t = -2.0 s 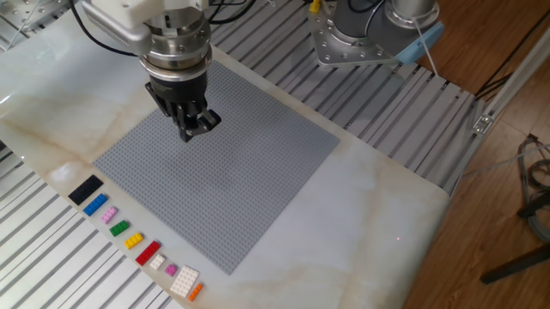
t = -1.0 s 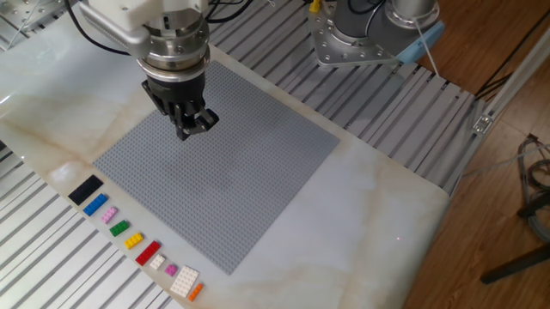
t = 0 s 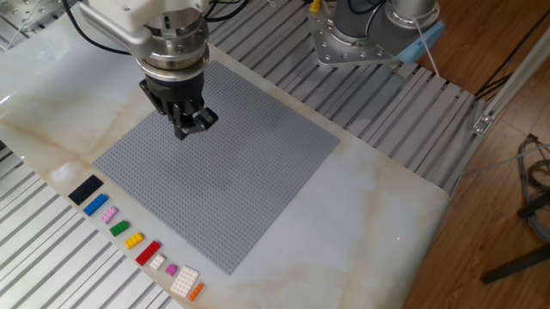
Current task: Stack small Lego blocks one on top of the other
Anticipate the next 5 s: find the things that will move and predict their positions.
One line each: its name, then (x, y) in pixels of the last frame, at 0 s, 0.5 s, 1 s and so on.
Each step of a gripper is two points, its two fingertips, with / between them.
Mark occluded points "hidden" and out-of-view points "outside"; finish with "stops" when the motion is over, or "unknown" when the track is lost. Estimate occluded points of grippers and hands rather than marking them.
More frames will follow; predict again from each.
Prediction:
gripper: (181, 131)/(181, 131) (180, 131)/(179, 130) (179, 130)/(179, 130) (175, 128)/(175, 127) (174, 128)/(174, 128) (174, 129)/(173, 129) (173, 128)/(173, 128) (174, 129)/(173, 129) (180, 133)/(179, 133) (183, 137)/(183, 137) (174, 142)/(174, 141)

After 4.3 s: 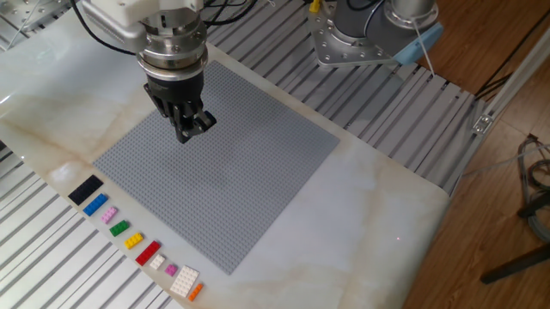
gripper: (183, 136)/(182, 136) (183, 139)/(183, 138) (155, 149)/(154, 149) (131, 165)/(131, 165) (130, 166)/(130, 166) (102, 172)/(102, 172) (74, 182)/(74, 181) (74, 180)/(74, 180) (74, 188)/(67, 182) (75, 192)/(63, 184) (80, 190)/(65, 180)

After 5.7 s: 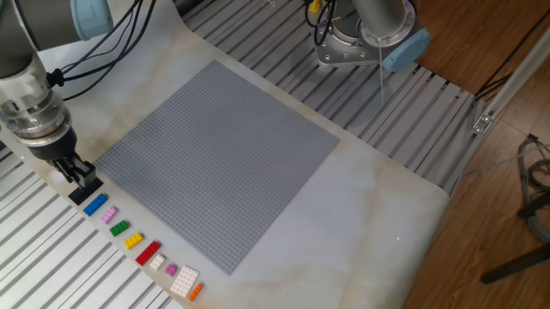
black Lego plate: (86, 190) (86, 190) (86, 190) (86, 190) (86, 190) (85, 190) (83, 190) (86, 193) (70, 197) stops
gripper: (87, 190)/(74, 181) (89, 192)/(74, 181) (89, 195)/(75, 184) (89, 197)/(76, 185) (89, 198)/(76, 186) (90, 199)/(76, 187) (87, 199)/(79, 192) (81, 194)/(81, 193) (78, 191)/(73, 187) (79, 193)/(62, 182) (72, 194)/(65, 191)

